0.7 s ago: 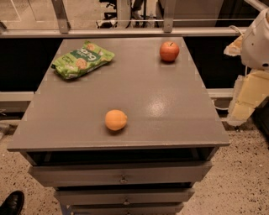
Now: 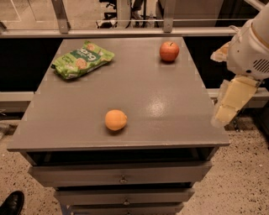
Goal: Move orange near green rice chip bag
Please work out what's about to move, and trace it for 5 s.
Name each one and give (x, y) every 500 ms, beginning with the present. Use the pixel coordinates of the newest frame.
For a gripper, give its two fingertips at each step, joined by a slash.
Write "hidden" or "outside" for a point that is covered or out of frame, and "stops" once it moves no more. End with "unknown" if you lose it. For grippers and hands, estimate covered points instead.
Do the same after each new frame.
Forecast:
orange: (116, 120) (116, 120) (116, 120) (116, 120) (116, 120) (116, 120) (116, 120) (118, 114) (127, 103) (131, 89) (119, 75)
robot gripper: (216, 123)/(212, 58) (183, 128)/(185, 69) (150, 132)/(158, 81) (132, 132)/(144, 81) (125, 138)/(136, 86) (120, 143)/(131, 93) (110, 135)/(119, 107) (112, 126)/(120, 105) (121, 114)/(129, 94) (126, 100)/(133, 81) (114, 85)/(121, 67)

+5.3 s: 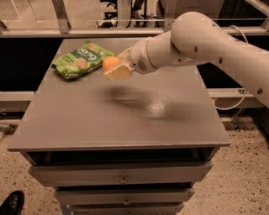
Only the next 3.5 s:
orange: (111, 65) (105, 60) (101, 59) (100, 61) (99, 62) (99, 64) (100, 68) (100, 68)
robot gripper: (106, 75)/(113, 58) (99, 69)/(107, 53) (95, 68)/(103, 52) (94, 70)/(102, 55) (93, 71)/(101, 56) (92, 73)/(104, 54) (89, 82)/(112, 49) (98, 84)/(121, 50)

